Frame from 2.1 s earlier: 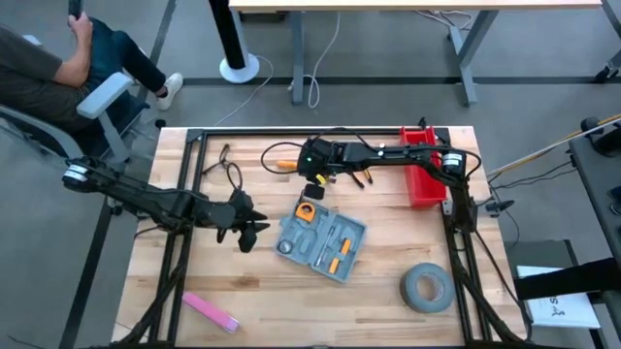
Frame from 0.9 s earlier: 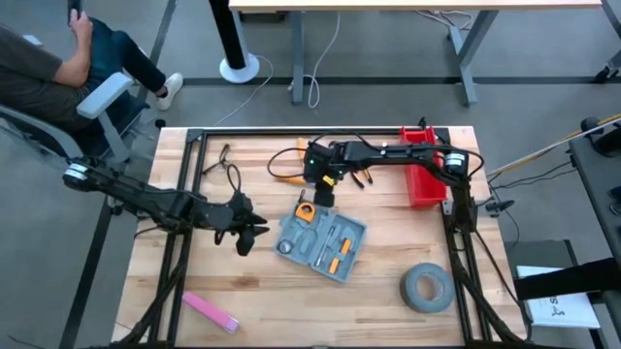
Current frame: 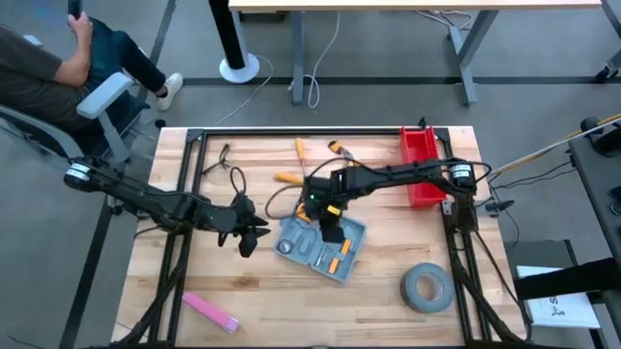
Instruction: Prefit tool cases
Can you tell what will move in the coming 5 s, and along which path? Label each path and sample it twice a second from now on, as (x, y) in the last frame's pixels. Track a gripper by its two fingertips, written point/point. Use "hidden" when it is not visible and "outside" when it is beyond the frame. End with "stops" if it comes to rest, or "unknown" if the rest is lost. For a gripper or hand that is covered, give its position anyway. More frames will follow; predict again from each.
robot's left gripper: (268, 224)/(270, 231) (274, 237)/(275, 244) (278, 239)/(279, 246) (279, 239)/(281, 245) (278, 240)/(279, 247) (278, 241)/(279, 248) (277, 242)/(279, 249) stops
robot's right gripper: (321, 230)/(320, 225) (332, 255)/(329, 249) (333, 266)/(328, 255) (338, 273)/(330, 261) (337, 271)/(331, 263) (333, 267)/(330, 263) (327, 253)/(325, 249) (323, 209)/(321, 205) (327, 170)/(326, 165) (328, 153)/(327, 148) (329, 158)/(329, 154)

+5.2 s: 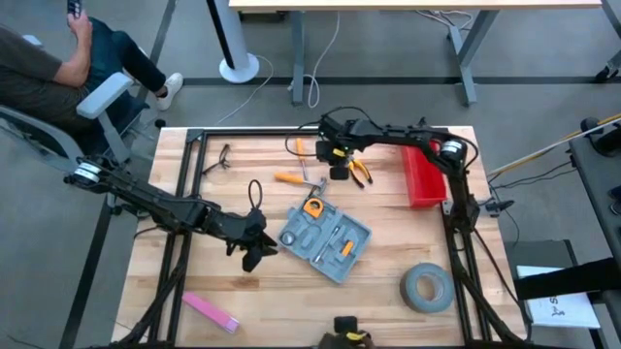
robot's right gripper: (330, 162)/(330, 157) (331, 165)/(331, 160) (336, 168)/(336, 160) (332, 186)/(330, 177) (326, 228)/(321, 217) (329, 251)/(323, 242) (327, 251)/(321, 244) (322, 247)/(318, 242) (320, 245)/(318, 242) (322, 244)/(320, 242) (324, 246)/(322, 244)

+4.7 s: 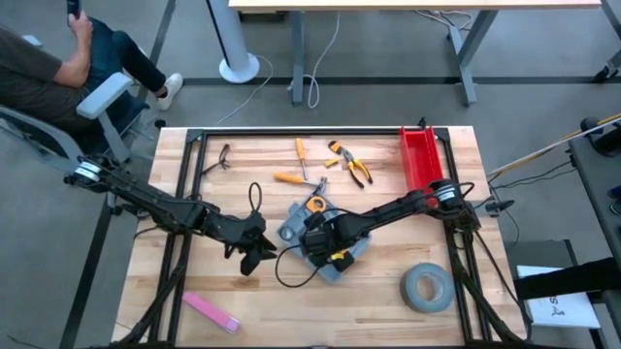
robot's right gripper: (323, 245)/(321, 243) (324, 246)/(322, 243) (323, 237)/(322, 234) (324, 213)/(323, 210) (332, 195)/(331, 192) (337, 179)/(338, 176) (333, 172)/(334, 170) (329, 177)/(329, 176) (317, 189)/(317, 187) (308, 207)/(309, 205) (310, 240)/(310, 237)

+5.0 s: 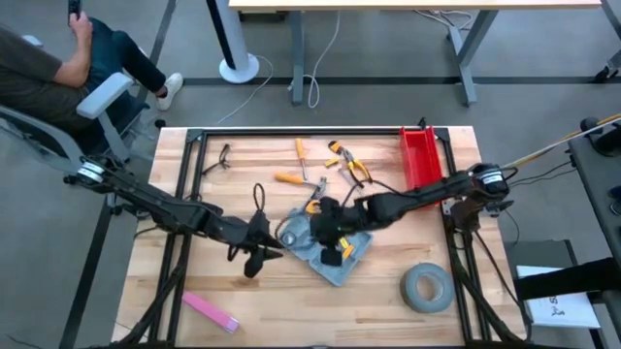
robot's left gripper: (283, 248)/(283, 256) (292, 255)/(292, 263) (297, 246)/(297, 254) stops
robot's right gripper: (310, 240)/(310, 237) (332, 259)/(332, 255) (346, 261)/(345, 253) (347, 260)/(343, 248) (349, 261)/(344, 251) (347, 261)/(342, 252) (347, 258)/(342, 250) (345, 255)/(342, 250) (346, 251)/(343, 247) (344, 245)/(344, 244) (346, 251)/(344, 249)

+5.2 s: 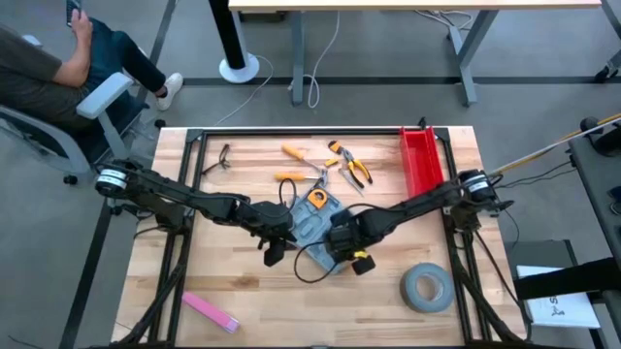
orange tape measure: (317, 199) (317, 199) (317, 199) (317, 199) (317, 198) (315, 198) (313, 202) (310, 206) (309, 209) (310, 204) (310, 204)
robot's right gripper: (345, 250)/(342, 244) (345, 251)/(339, 240) (345, 250)/(340, 240) (344, 248)/(340, 239) (343, 247)/(340, 241) (342, 244)/(340, 239) (339, 241)/(337, 237) (338, 247)/(336, 242) (336, 251)/(334, 246) (333, 248)/(331, 243) (333, 226)/(332, 221)

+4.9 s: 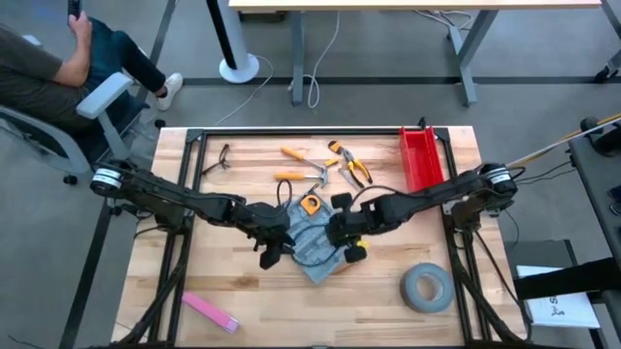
robot's left gripper: (294, 246)/(294, 253) (299, 237)/(299, 246) (298, 235)/(298, 243) (298, 230)/(299, 238) (299, 230)/(299, 237) (299, 230)/(300, 237) (292, 229)/(294, 236) (286, 225)/(290, 231) (277, 227)/(281, 234) stops
robot's right gripper: (333, 232)/(332, 227) (338, 197)/(337, 192) (343, 186)/(343, 180) (333, 181)/(333, 176) (332, 180)/(334, 176) (333, 185)/(336, 177) (323, 203)/(324, 192) (319, 206)/(318, 196) (317, 217)/(316, 208) (335, 228)/(334, 220) (339, 241)/(338, 234)

